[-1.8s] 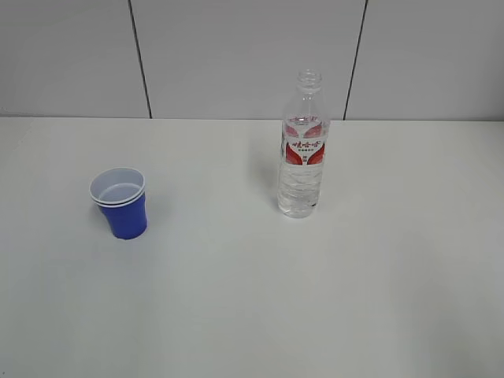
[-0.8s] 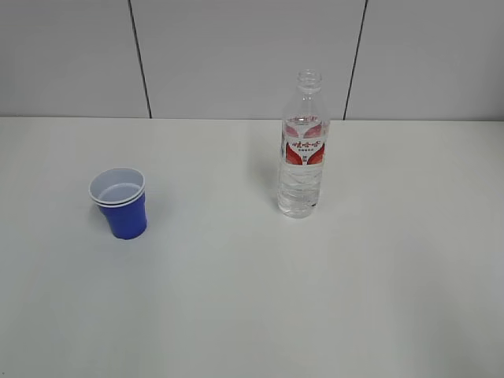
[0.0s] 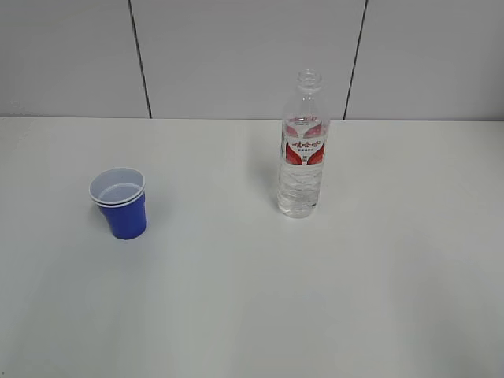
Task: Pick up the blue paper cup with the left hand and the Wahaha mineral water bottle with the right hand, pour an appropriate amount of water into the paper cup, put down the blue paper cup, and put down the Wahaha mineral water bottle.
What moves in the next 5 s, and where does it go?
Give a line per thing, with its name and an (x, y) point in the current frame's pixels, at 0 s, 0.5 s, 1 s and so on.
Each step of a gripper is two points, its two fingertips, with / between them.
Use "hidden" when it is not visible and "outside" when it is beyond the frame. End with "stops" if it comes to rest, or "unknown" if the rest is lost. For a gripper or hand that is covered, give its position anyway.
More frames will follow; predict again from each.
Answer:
blue paper cup: (121, 203) (121, 203) (121, 203) (121, 203) (121, 203) (121, 203) (121, 203) (121, 203) (121, 201) (121, 194) (122, 178)
robot's left gripper: outside outside outside/(18, 188) (46, 210)/(88, 223) (62, 220)/(108, 235) (79, 217)/(123, 230) (92, 216)/(135, 228) (103, 207)/(144, 218) (109, 198)/(146, 208) (116, 197)/(148, 207) (112, 173)/(146, 184)

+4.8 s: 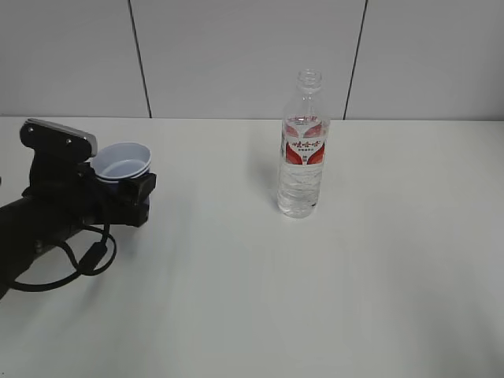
blue paper cup: (124, 180) (117, 176) (113, 173) (113, 173) (113, 173) (113, 173) (113, 174) (113, 174) stops
robot's left gripper: (117, 176)/(151, 187) (106, 170)/(141, 181) (106, 170)/(141, 181) (106, 170)/(141, 181) (106, 170)/(141, 181) (106, 170)/(141, 182) (106, 171)/(141, 182) stops
robot's right gripper: outside outside (460, 96)/outside (348, 180)/(387, 163) (292, 179)/(335, 168) (292, 165)/(342, 156) (287, 163)/(335, 155) (282, 163)/(328, 156) (284, 164)/(329, 159) (274, 159)/(316, 153) (278, 150)/(313, 146)

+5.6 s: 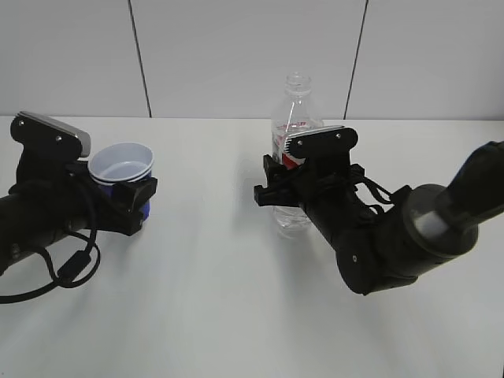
blue paper cup: (124, 183) (152, 202) (167, 210) (172, 214) (179, 219) (182, 225) (182, 231) (180, 234) (179, 239) (178, 244) (179, 247)
clear water bottle with red label: (298, 158) (276, 150) (263, 154) (263, 157) (267, 159) (269, 160) (271, 161) stops
robot's left gripper: (118, 177)/(151, 191) (156, 199)/(185, 218) (159, 201)/(188, 220) (172, 209)/(200, 233) (177, 212)/(203, 237) (179, 215)/(204, 241) (176, 222)/(201, 249) (174, 226)/(198, 253) (172, 228)/(197, 256) (171, 234)/(195, 262) (172, 236)/(196, 265)
robot's right gripper: (270, 159)/(303, 151) (246, 151)/(277, 130) (248, 167)/(270, 134) (259, 166)/(275, 130) (264, 166)/(273, 129) (267, 166)/(272, 129) (270, 164)/(273, 127) (271, 164)/(272, 128) stops

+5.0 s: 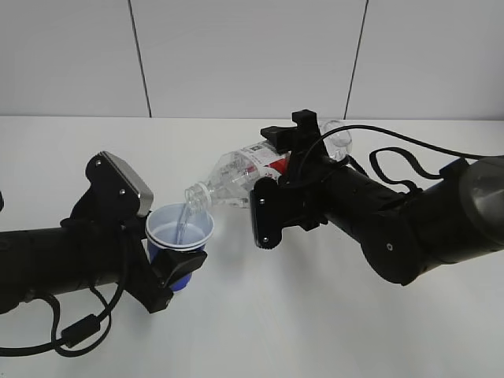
blue paper cup: (179, 246) (180, 249) (181, 251) (182, 252) (182, 252) (182, 252) (180, 239) (164, 212) (139, 189) (122, 179) (130, 179)
clear water bottle with red label: (272, 165) (272, 163) (272, 162) (271, 161) (269, 161) (269, 161) (262, 160) (260, 152) (264, 145) stops
robot's left gripper: (172, 235)/(196, 265) (175, 238)/(197, 269) (177, 240)/(198, 272) (177, 240)/(198, 272) (177, 240)/(198, 272) (176, 241)/(198, 272) (177, 231)/(200, 261) (163, 200)/(192, 219) (119, 184)/(151, 193) (117, 176)/(148, 184) (124, 176)/(157, 185)
robot's right gripper: (272, 163)/(269, 128) (273, 163)/(268, 128) (273, 163)/(268, 128) (273, 157)/(268, 122) (270, 158)/(264, 123) (270, 158)/(264, 123) (258, 161)/(263, 124) (245, 160)/(268, 127) (242, 157)/(271, 131) stops

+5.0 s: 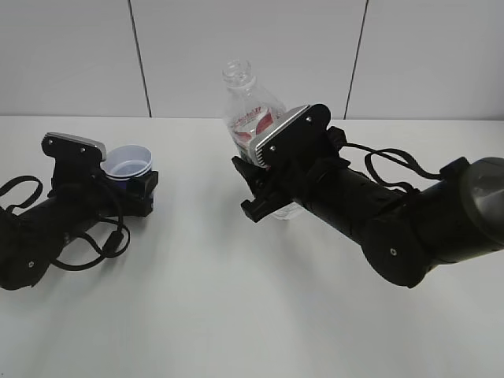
clear water bottle with red label: (265, 143) (271, 140) (305, 136) (304, 140) (306, 139) stops
robot's left gripper: (125, 177)/(156, 185) (122, 201)/(156, 210) (71, 209)/(112, 217) (78, 177)/(121, 187) (75, 173)/(118, 182) (75, 173)/(118, 182) (74, 192)/(116, 203) (7, 244)/(53, 260) outside outside outside
robot's right gripper: (241, 156)/(270, 132) (246, 154)/(276, 131) (279, 146)/(311, 134) (280, 146)/(311, 138) (280, 150)/(319, 142) (285, 173)/(324, 165) (300, 186)/(342, 175) (358, 245)/(403, 225) outside outside outside

